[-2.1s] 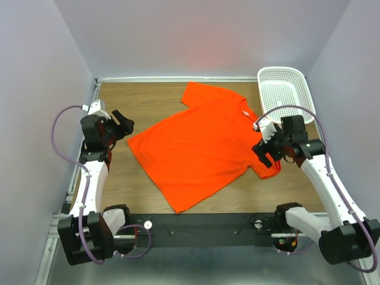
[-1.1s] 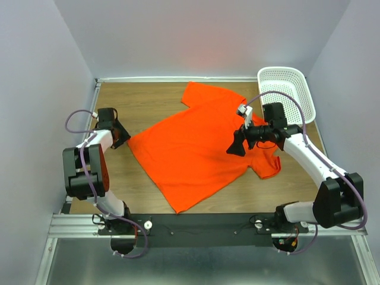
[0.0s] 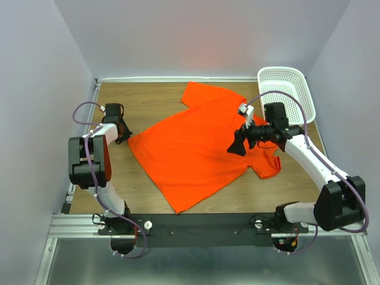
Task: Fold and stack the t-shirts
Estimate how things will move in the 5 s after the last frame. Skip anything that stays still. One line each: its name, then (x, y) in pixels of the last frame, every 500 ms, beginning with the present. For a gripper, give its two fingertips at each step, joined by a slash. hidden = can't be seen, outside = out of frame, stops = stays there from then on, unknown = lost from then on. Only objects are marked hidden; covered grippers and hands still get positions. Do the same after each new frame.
orange t-shirt: (202, 145) (202, 145) (202, 145) (202, 145) (202, 145) (202, 145) (203, 145) (200, 145) (192, 145) stops
robot's left gripper: (127, 138)/(127, 138) (124, 143)/(129, 141) (118, 139)/(128, 134) (125, 145)/(132, 142) (126, 142)/(130, 140) (130, 141)/(130, 141) (133, 131)/(133, 131) (124, 131)/(124, 131) (117, 135)/(117, 135) stops
robot's right gripper: (228, 150)/(236, 138) (228, 150)/(236, 137) (228, 150)/(236, 138) (228, 150)/(236, 138) (228, 150)/(236, 138) (228, 150)/(236, 138) (229, 148)/(239, 136) (223, 126)/(235, 117) (218, 112)/(232, 107) (222, 109)/(234, 106) (230, 111)/(230, 111)

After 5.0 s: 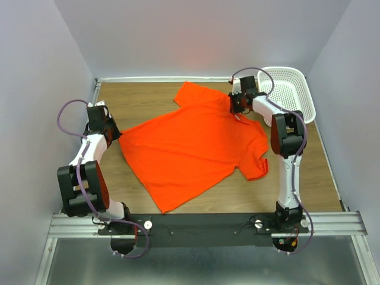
orange t-shirt: (192, 145) (193, 155) (194, 159) stops
robot's right gripper: (230, 112)/(230, 112) (242, 143)/(242, 143) (229, 118)/(242, 109) (208, 107)/(218, 104) (203, 107)/(210, 106) (205, 106)/(208, 106) (207, 106)/(207, 106) (204, 105)/(209, 104) (203, 104)/(207, 103) (203, 106)/(206, 105) (202, 108)/(204, 107)

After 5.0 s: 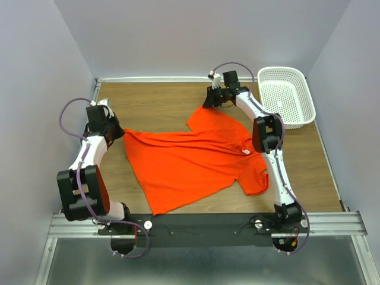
orange t-shirt: (194, 159) (192, 153) (185, 120) (185, 84) (193, 122) (180, 157) (170, 161) (171, 155) (171, 154) (170, 159) (170, 162)
robot's left gripper: (123, 131)/(123, 131) (123, 128)/(123, 128) (106, 86)/(106, 86) (74, 67)/(74, 67) (67, 80)/(67, 80) (121, 113)/(121, 113) (120, 108)/(120, 108) (119, 106)/(119, 106) (116, 101)/(116, 101) (116, 106)/(116, 106) (113, 108)/(113, 108)
robot's right gripper: (202, 108)/(204, 108) (204, 107)/(204, 107) (222, 43)/(222, 43) outside (299, 5)/(299, 5) (225, 104)/(225, 104) (217, 92)/(217, 92) (213, 85)/(213, 85) (215, 84)/(215, 84) (219, 105)/(219, 105) (222, 113)/(222, 113)

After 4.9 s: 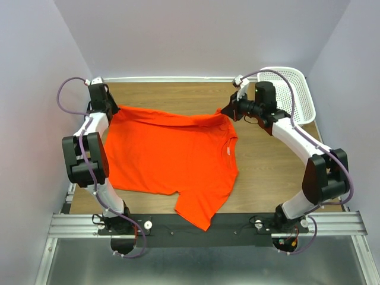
robot's left gripper: (114, 108)/(114, 108) (113, 110)/(113, 110) (110, 112)/(110, 112) (110, 115)/(110, 115) (108, 121)/(114, 119) (96, 113)/(106, 108) (96, 112)/(107, 107) (98, 112)/(108, 108) stops
robot's right gripper: (222, 111)/(222, 111) (223, 119)/(223, 119) (222, 124)/(222, 124) (221, 126)/(221, 126) (222, 127)/(222, 127) (221, 133)/(221, 133) (219, 141)/(219, 141) (213, 146)/(213, 146) (213, 148)/(213, 148) (212, 153)/(212, 153) (211, 165)/(214, 150)

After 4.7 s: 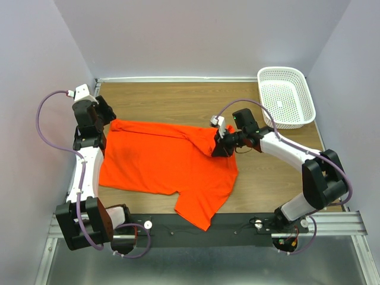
robot's left gripper: (99, 112)/(110, 108) (103, 113)/(114, 108) (113, 125)/(122, 118) (106, 120)/(114, 116) (109, 123)/(113, 121) (112, 124)/(112, 124) (105, 134)/(112, 130) (108, 129)/(115, 125) (108, 128)/(112, 125) (110, 131)/(110, 131) (99, 141)/(111, 133)
robot's right gripper: (212, 155)/(212, 154) (208, 155)/(212, 138) (209, 159)/(214, 143) stops

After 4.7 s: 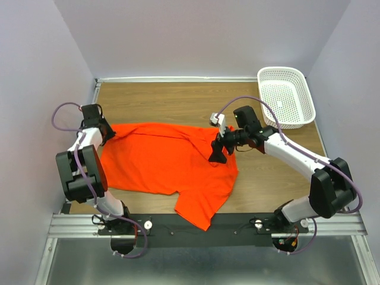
robot's left gripper: (110, 137)/(112, 135) (101, 125)/(110, 120) (111, 134)/(115, 132) (114, 137)/(114, 137) (106, 148)/(106, 148) (101, 140)/(101, 140) (101, 138)/(101, 138) stops
robot's right gripper: (209, 160)/(214, 144) (209, 160)/(214, 145) (209, 160)/(214, 145) (209, 160)/(214, 145) (209, 160)/(214, 145) (209, 161)/(214, 146) (203, 151)/(211, 138) (196, 146)/(204, 135) (196, 146)/(201, 140) (198, 142)/(198, 142) (195, 172)/(196, 159)

